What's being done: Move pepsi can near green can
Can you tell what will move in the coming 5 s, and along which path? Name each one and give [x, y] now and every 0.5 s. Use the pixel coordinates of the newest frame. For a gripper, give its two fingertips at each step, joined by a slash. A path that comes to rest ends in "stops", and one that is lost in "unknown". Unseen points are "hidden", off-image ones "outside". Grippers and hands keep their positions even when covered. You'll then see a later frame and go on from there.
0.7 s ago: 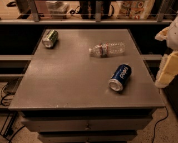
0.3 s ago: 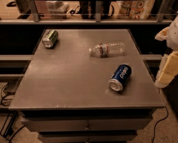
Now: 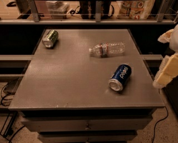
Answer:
blue pepsi can: [120, 77] [120, 77] [120, 77] [120, 77] [120, 77] [120, 77] [120, 76] [120, 71] [120, 57] [120, 54] [112, 49]
robot gripper with yellow fingers: [158, 87]/[155, 82] [148, 86]/[146, 82] [138, 87]/[137, 82] [128, 88]/[127, 83] [118, 89]/[117, 84] [116, 88]/[115, 83] [115, 87]/[114, 82] [114, 82]/[113, 77] [115, 69]/[114, 63] [115, 66]/[114, 61] [107, 61]/[106, 55]

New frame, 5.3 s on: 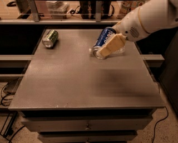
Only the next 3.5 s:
blue pepsi can: [105, 43] [87, 38] [68, 37] [65, 39] [62, 42] [59, 45] [56, 46] [55, 47]
robot gripper with yellow fingers: [99, 55]/[99, 49] [81, 49]/[81, 44] [62, 45]/[62, 40] [59, 47]/[59, 43] [56, 50]/[56, 45] [53, 51]/[53, 47] [50, 51]/[50, 47] [48, 51]/[49, 47]

